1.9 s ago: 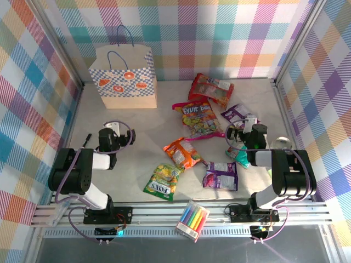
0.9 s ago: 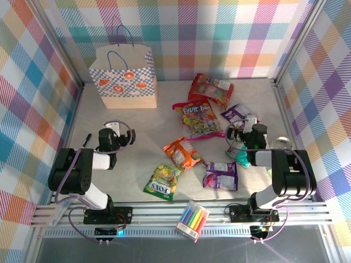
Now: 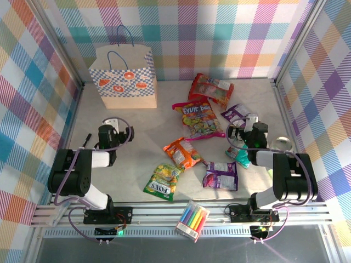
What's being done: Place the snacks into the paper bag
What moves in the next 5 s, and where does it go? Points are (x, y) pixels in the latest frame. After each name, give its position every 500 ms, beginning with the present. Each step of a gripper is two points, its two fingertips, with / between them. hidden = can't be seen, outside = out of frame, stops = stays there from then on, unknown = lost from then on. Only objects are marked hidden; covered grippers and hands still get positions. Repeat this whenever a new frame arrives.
checkered paper bag: (125, 77) (125, 77) (125, 77) (125, 77) (125, 77) (126, 77) (128, 78) (131, 86) (135, 102) (131, 119) (128, 122)
robot's left gripper: (112, 129)/(130, 128) (107, 106)/(126, 105) (103, 89)/(121, 85) (110, 79)/(125, 75) (122, 68)/(136, 65) (130, 61)/(140, 60) (133, 65)/(134, 65) (132, 74)/(133, 74) (127, 90)/(128, 90) (117, 104)/(120, 104) (100, 115)/(113, 113)
robot's right gripper: (231, 126)/(249, 126) (235, 114)/(253, 115) (236, 107)/(255, 109) (236, 101)/(254, 104) (231, 104)/(250, 108) (232, 106)/(251, 109) (232, 107)/(251, 110) (231, 109)/(249, 112) (232, 112)/(250, 116) (232, 114)/(250, 118) (231, 114)/(249, 118)

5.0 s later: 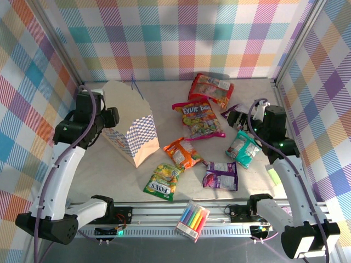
checkered paper bag: (128, 122) (128, 122) (128, 122) (129, 122) (137, 118) (138, 115) (139, 112) (140, 110) stops
robot's left gripper: (101, 115)/(113, 113) (97, 125)/(111, 122) (102, 123)/(111, 120) (106, 123)/(107, 122) (118, 111)/(118, 111) (127, 101)/(129, 101) (122, 100)/(132, 101) (122, 100)/(134, 103) (113, 95)/(131, 99) (103, 88)/(122, 88) (108, 87)/(122, 85)

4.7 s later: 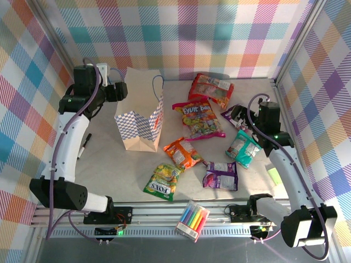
robot's left gripper: (105, 89)/(123, 88) (109, 86)/(119, 83) (108, 88)/(108, 88) (106, 92)/(107, 92) (104, 93)/(105, 93) (105, 94)/(105, 93) (105, 94)/(106, 94) (106, 94)/(107, 94) stops
robot's right gripper: (236, 111)/(254, 119) (230, 111)/(247, 118) (225, 113)/(242, 120) (219, 119)/(235, 125) (211, 125)/(227, 130) (205, 140)/(222, 144) (184, 164)/(203, 164) (173, 181)/(193, 179) (163, 179)/(182, 176) (161, 181)/(178, 179) (161, 180)/(174, 178)

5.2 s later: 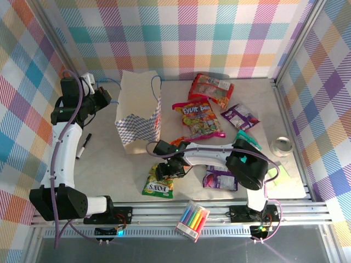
green Fox's candy packet: (160, 181) (160, 180) (163, 176) (165, 169) (166, 155) (166, 141) (155, 123) (140, 110) (136, 100) (131, 92) (132, 86)
robot's left gripper: (107, 96)/(108, 96) (108, 96)/(108, 96) (109, 96)/(109, 96) (109, 95)/(109, 95) (109, 95)/(110, 94) (109, 94)/(110, 93) (109, 93)/(111, 92) stops
robot's right gripper: (160, 179)/(172, 178) (161, 179)/(168, 177) (164, 176)/(166, 176) (166, 167)/(169, 166) (168, 154)/(170, 153) (168, 140)/(171, 139) (159, 123)/(161, 121) (144, 109)/(147, 107) (143, 97)/(146, 96) (133, 92)/(136, 91) (137, 87)/(139, 86)

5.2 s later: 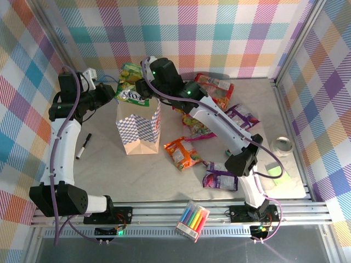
green Fox's candy packet: (134, 84) (138, 92) (145, 114) (149, 124) (149, 126) stops
robot's right gripper: (137, 85)/(140, 84) (140, 88)/(143, 87) (140, 95)/(146, 93) (138, 100)/(148, 96) (135, 103)/(149, 98) (144, 107)/(158, 101) (160, 120)/(176, 114) (172, 138)/(188, 131) (182, 148)/(200, 141) (204, 154)/(226, 155) (221, 164)/(242, 172)

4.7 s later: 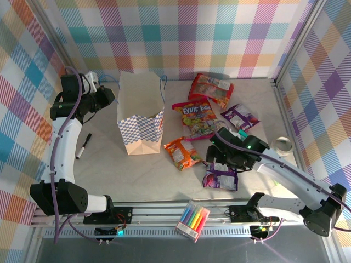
purple snack packet: (220, 176) (220, 176) (220, 176) (220, 176) (218, 175) (217, 174) (217, 172) (214, 158) (209, 141) (205, 126) (200, 112)
robot's right gripper: (212, 156)/(234, 160) (223, 169)/(243, 178) (222, 175)/(241, 185) (219, 176)/(237, 185) (216, 176)/(232, 182) (218, 175)/(226, 178) (220, 172)/(225, 174) (217, 159)/(223, 160) (214, 141)/(219, 142) (210, 126)/(216, 127) (207, 115)/(212, 115)

